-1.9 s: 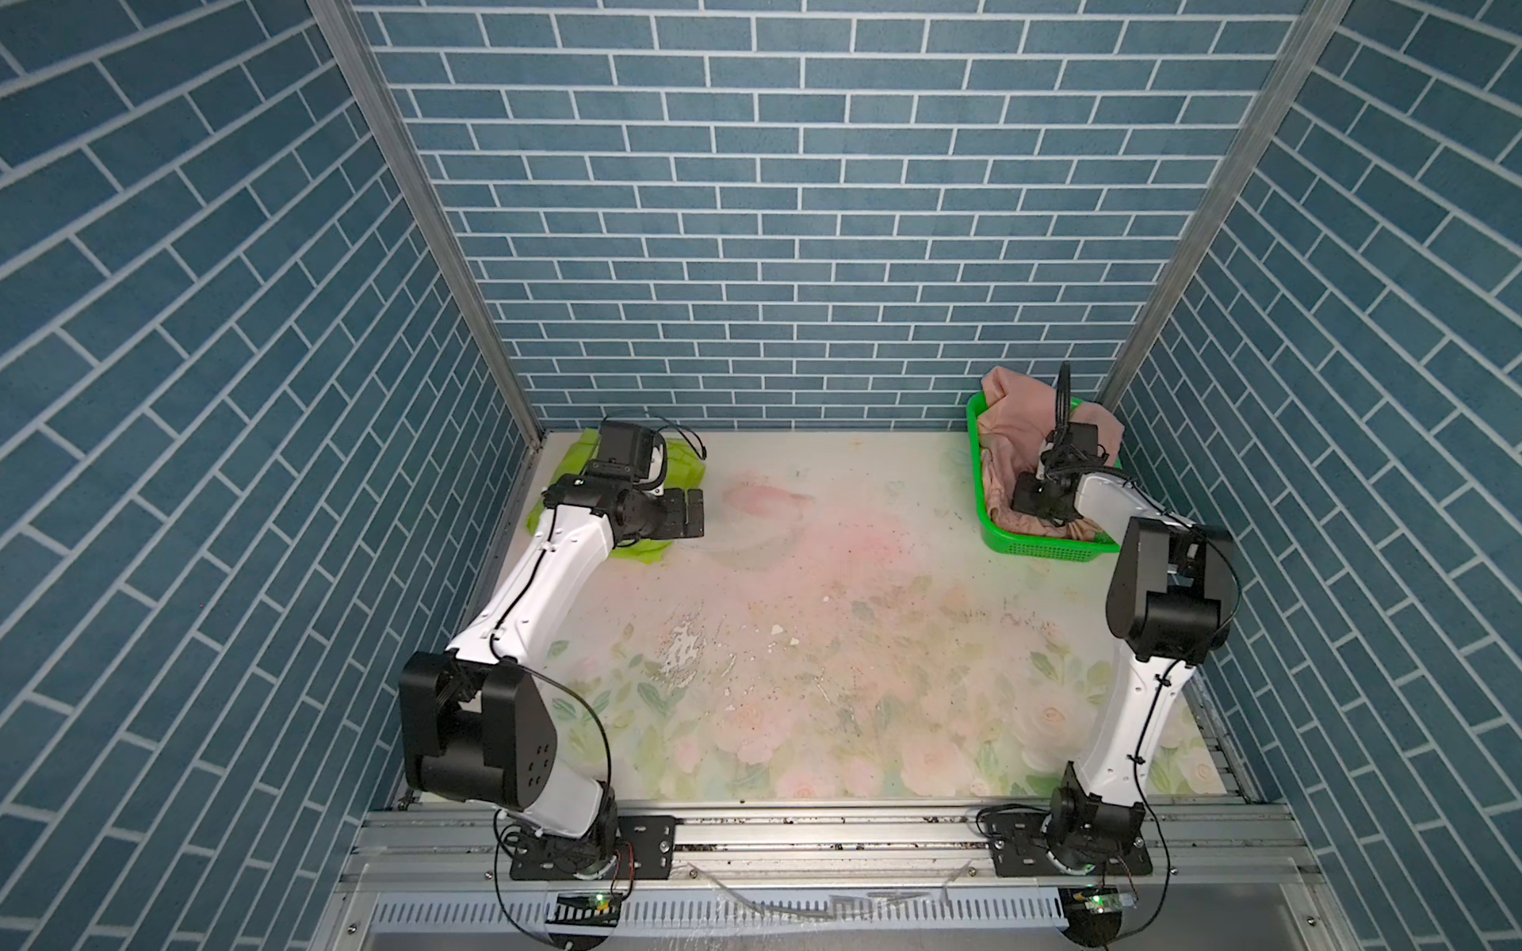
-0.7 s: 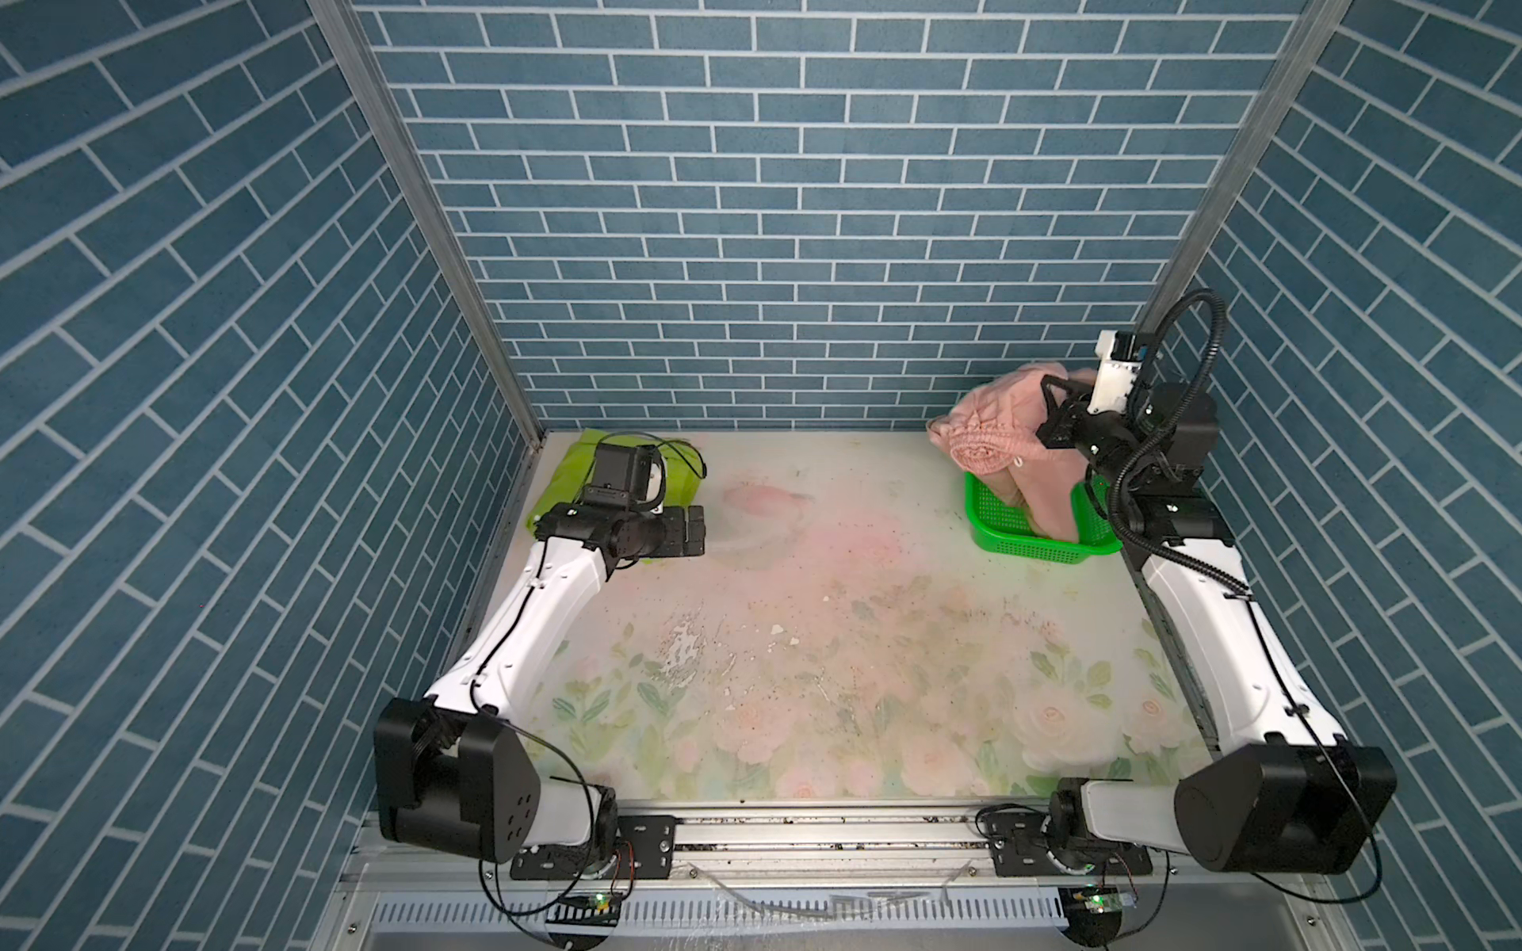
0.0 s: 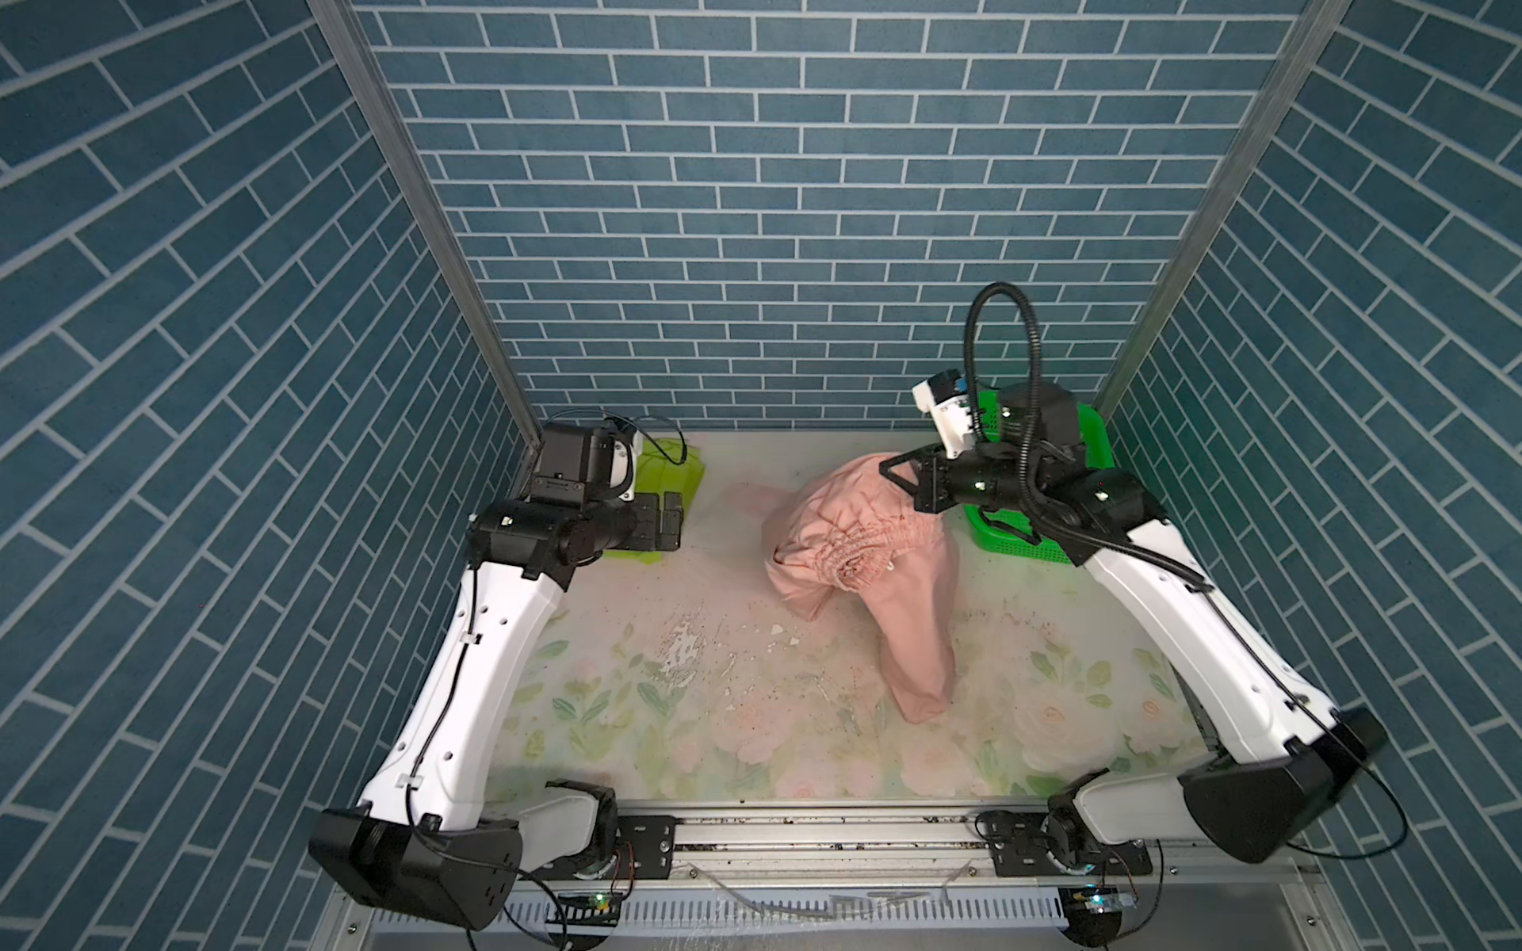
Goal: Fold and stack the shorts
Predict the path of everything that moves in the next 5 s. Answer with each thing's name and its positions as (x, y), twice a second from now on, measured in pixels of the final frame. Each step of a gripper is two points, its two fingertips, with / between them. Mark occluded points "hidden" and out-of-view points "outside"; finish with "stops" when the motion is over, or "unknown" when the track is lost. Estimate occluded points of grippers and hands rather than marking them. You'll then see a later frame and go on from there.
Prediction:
pink shorts: (875, 566) (868, 592) (868, 592) (868, 592) (858, 591) (833, 589) (813, 587) (813, 587) (804, 578) (809, 597) (815, 616)
robot's left gripper: (617, 514)/(683, 517) (720, 571)/(772, 599) (788, 565)/(824, 615) (821, 570)/(833, 590) (821, 537)/(822, 538) (744, 477)/(746, 477) (737, 484)/(739, 484) (730, 487)/(732, 488) (708, 482)/(710, 482) (658, 432)/(660, 433) (630, 467)/(632, 468)
robot's right gripper: (883, 466)/(883, 466) (834, 507)/(847, 509) (910, 513)/(926, 520) (931, 565)/(950, 571) (919, 589)/(943, 587) (867, 604)/(892, 588) (806, 629)/(832, 605) (784, 587)/(810, 568) (829, 533)/(831, 532) (920, 482)/(921, 480) (955, 483)/(956, 482)

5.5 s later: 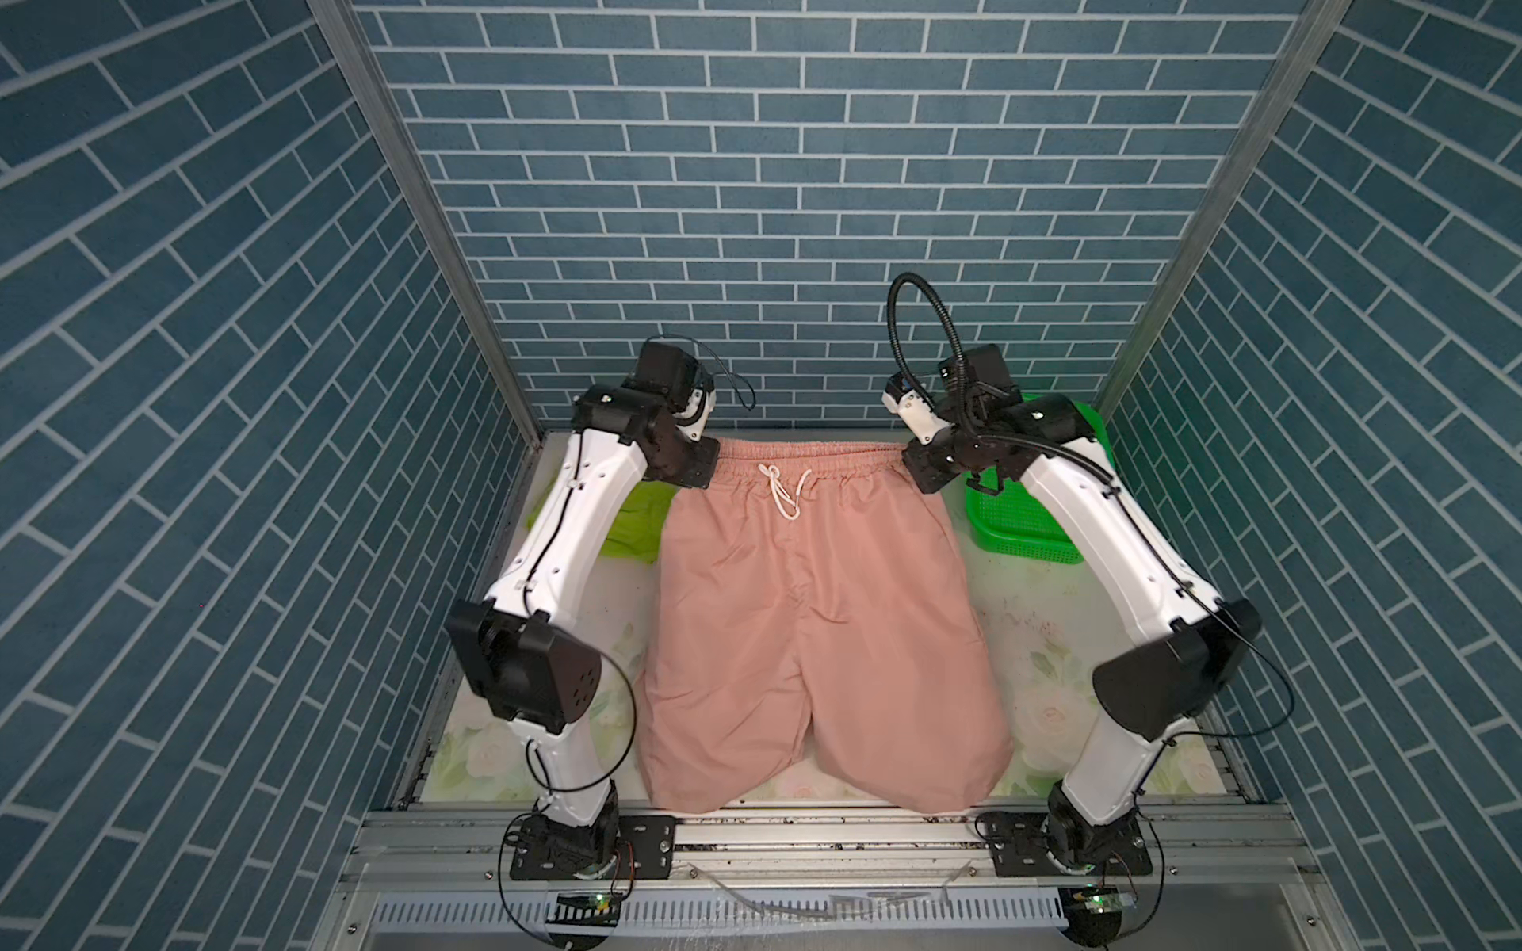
pink shorts: (821, 635) (798, 603) (790, 590) (790, 590) (790, 590) (780, 592) (754, 592) (753, 586) (754, 585) (758, 592) (766, 619)
robot's left gripper: (695, 471)/(696, 471) (689, 457)/(691, 458) (650, 471)/(657, 471) (619, 482)/(663, 474) (664, 476)/(700, 474) (666, 481)/(667, 481) (639, 485)/(640, 484) (634, 483)/(635, 482) (637, 483)/(638, 483) (632, 482)/(633, 482) (621, 511)/(638, 508)
robot's right gripper: (910, 461)/(911, 460) (847, 446)/(859, 439) (873, 486)/(903, 479) (945, 625)/(983, 626) (939, 625)/(976, 629) (916, 611)/(950, 615) (861, 551)/(891, 549) (826, 674)/(852, 652) (782, 688)/(803, 663) (806, 662)/(806, 662) (845, 665)/(846, 665)

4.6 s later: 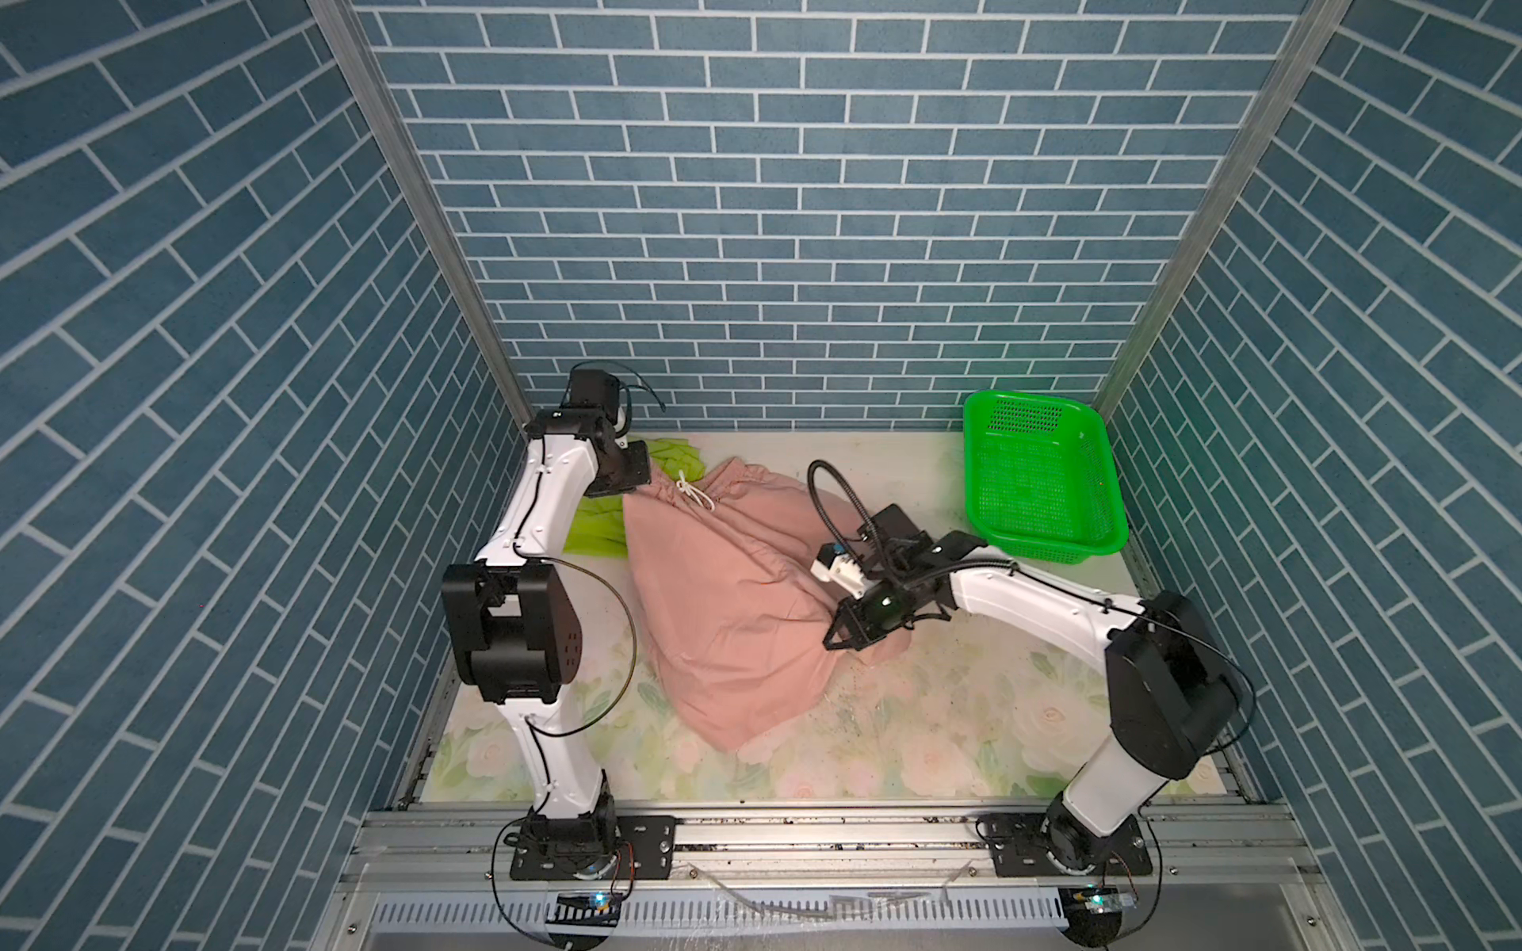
pink shorts: (759, 594) (768, 625) (778, 630) (778, 630) (780, 629) (780, 623) (772, 612) (761, 597) stops
robot's left gripper: (631, 481)/(632, 480) (602, 527)/(644, 520) (698, 454)/(749, 470) (724, 480)/(764, 493) (748, 487)/(749, 487) (725, 463)/(725, 463) (693, 439)/(694, 440) (622, 425)/(671, 437) (604, 470)/(663, 475) (591, 552)/(649, 545) (596, 555)/(653, 548)
robot's right gripper: (825, 647)/(826, 647) (852, 680)/(859, 681) (856, 649)/(875, 645) (861, 638)/(879, 633) (869, 630)/(889, 627) (928, 630)/(961, 632) (929, 617)/(963, 621) (863, 652)/(890, 644) (843, 661)/(863, 654) (867, 622)/(868, 622) (864, 647)/(891, 627)

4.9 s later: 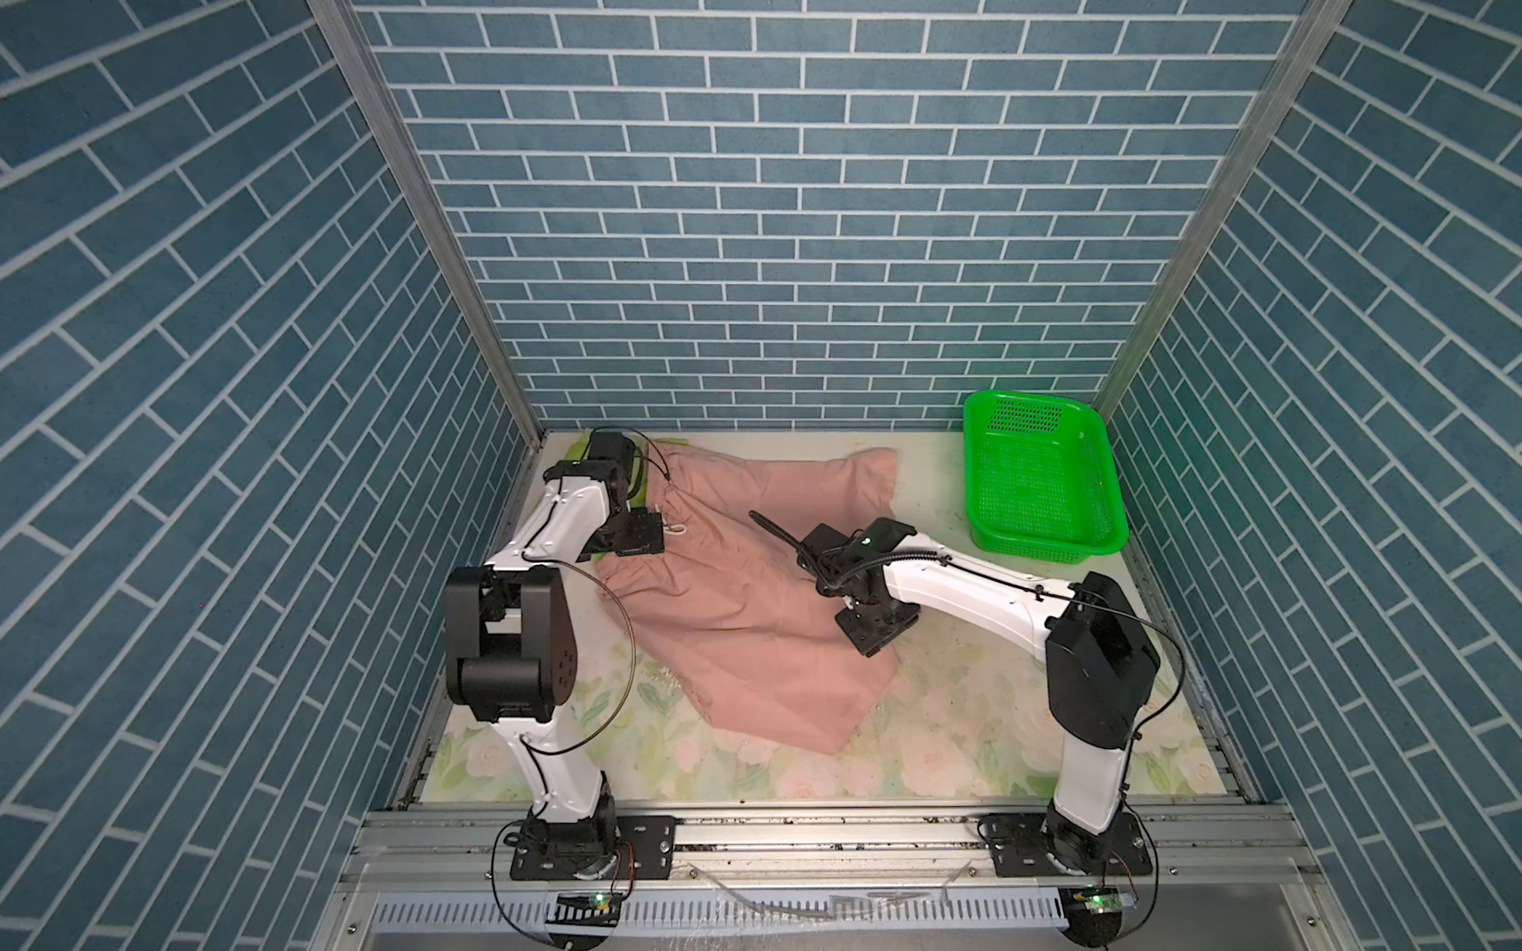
robot's left gripper: (595, 553)/(653, 546) (566, 574)/(623, 552) (583, 598)/(632, 568) (599, 579)/(613, 572) (606, 570)/(607, 569) (597, 575)/(620, 564) (592, 585)/(635, 562) (615, 586)/(626, 580) (638, 598)/(638, 598) (611, 607)/(661, 581) (591, 604)/(642, 575)
robot's right gripper: (871, 644)/(893, 627) (849, 706)/(875, 677) (820, 763)/(836, 726) (814, 734)/(814, 734) (811, 720)/(811, 720) (832, 718)/(846, 709) (886, 695)/(919, 687) (870, 657)/(895, 653) (912, 604)/(913, 604) (938, 620)/(970, 610) (894, 745)/(922, 732)

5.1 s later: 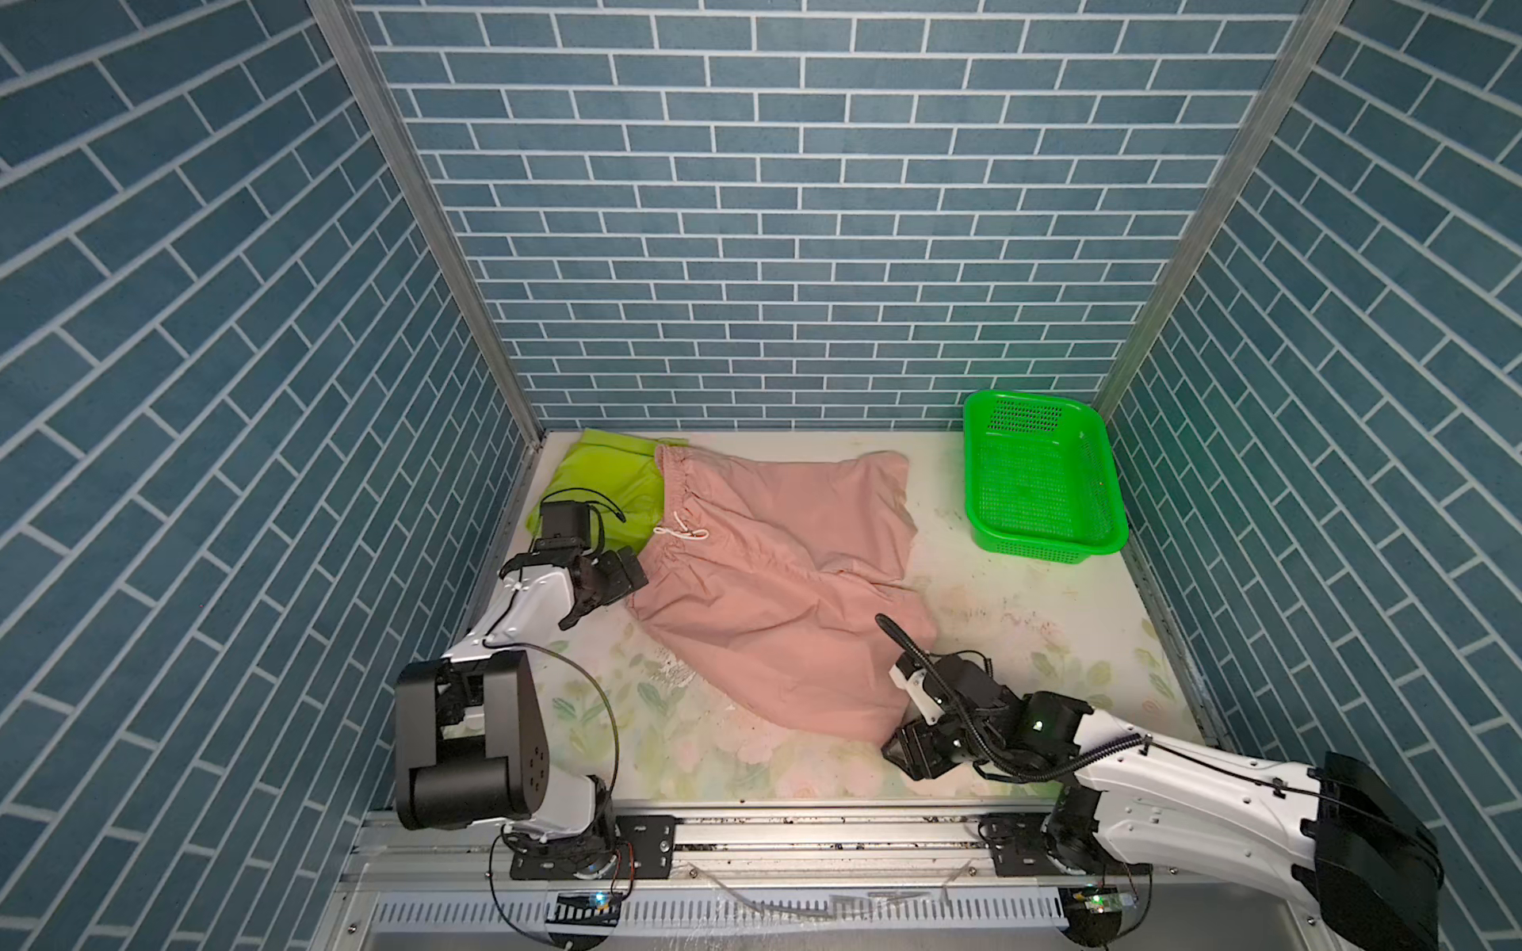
robot's left gripper: (589, 602)/(639, 573) (594, 601)/(644, 573) (591, 586)/(641, 560) (593, 590)/(644, 564) (591, 588)/(639, 558) (591, 586)/(638, 556) (604, 606)/(649, 576) (608, 593)/(653, 564) (629, 601)/(668, 578) (648, 591)/(649, 590) (625, 565)/(627, 565)
robot's right gripper: (884, 753)/(911, 740) (866, 737)/(880, 727) (874, 711)/(874, 711) (890, 734)/(911, 729) (839, 785)/(854, 755) (844, 767)/(860, 736) (848, 753)/(866, 720) (838, 733)/(840, 730) (858, 727)/(858, 726) stops

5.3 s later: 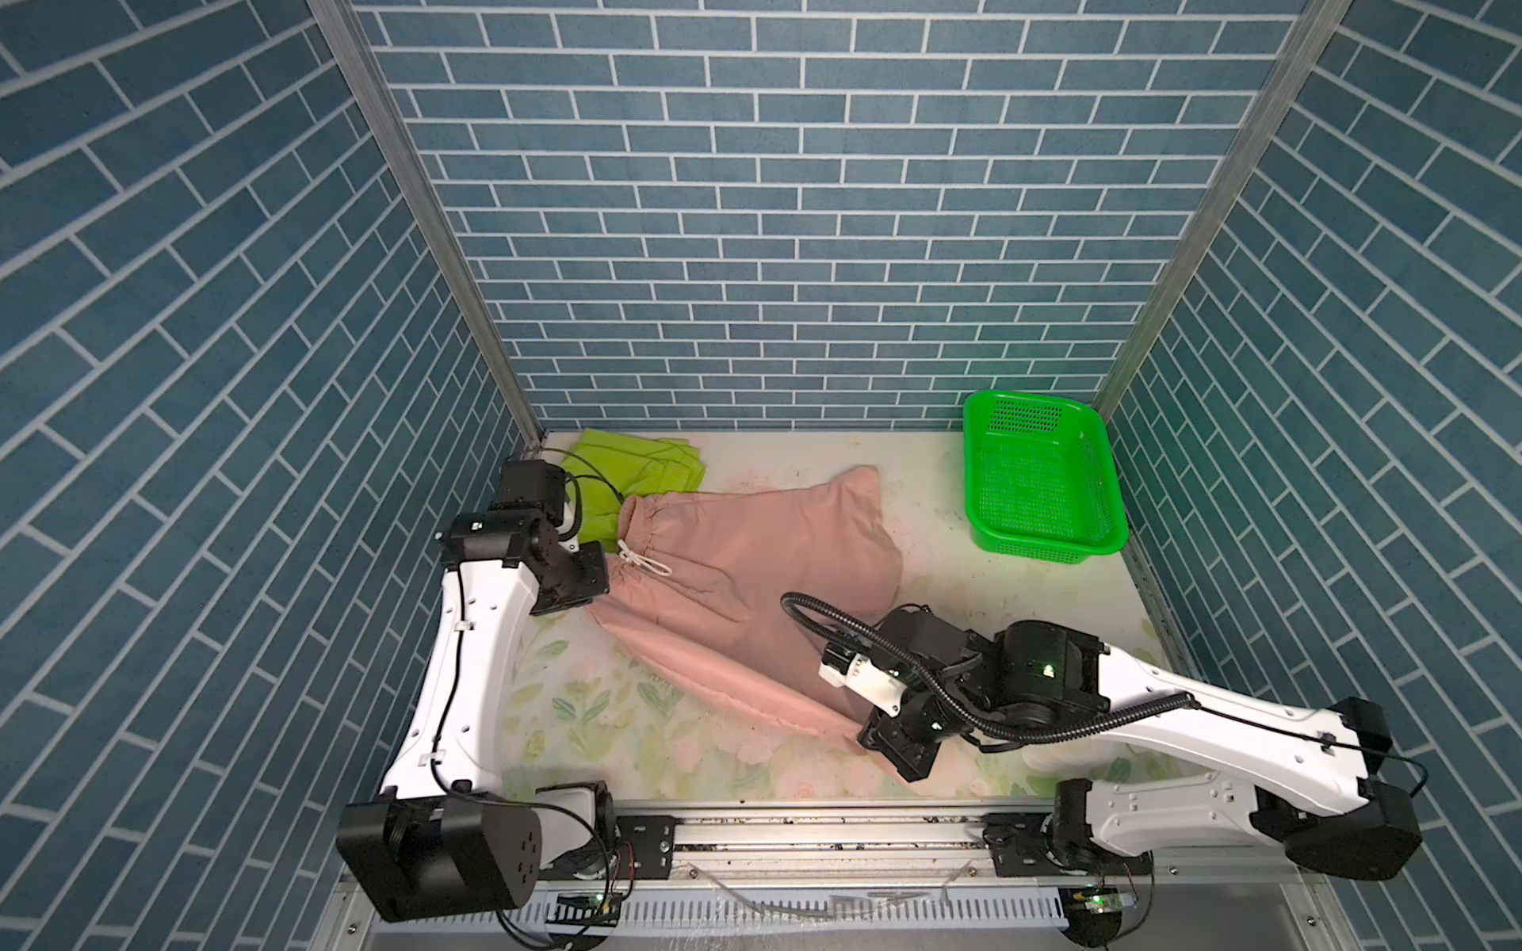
pink shorts: (766, 599) (759, 607) (753, 614) (759, 608) (763, 589) (761, 575) (758, 566) stops
robot's left gripper: (590, 592)/(592, 591) (571, 606)/(573, 606) (566, 614)/(568, 613) (568, 566)/(570, 565) (592, 517)/(594, 517) (605, 503)/(606, 503) (605, 496)/(607, 495) (610, 496)/(612, 495) (553, 487)/(607, 472) (554, 491)/(610, 468) (595, 537)/(649, 515)
robot's right gripper: (864, 740)/(864, 739) (855, 711)/(855, 710) (858, 744)/(859, 744) (866, 615)/(866, 615) (862, 548)/(862, 547) (861, 517)/(861, 517) (855, 506)/(855, 506) (847, 490)/(847, 490) (847, 483)/(867, 477) (883, 580)/(909, 578) (866, 604)/(891, 603)

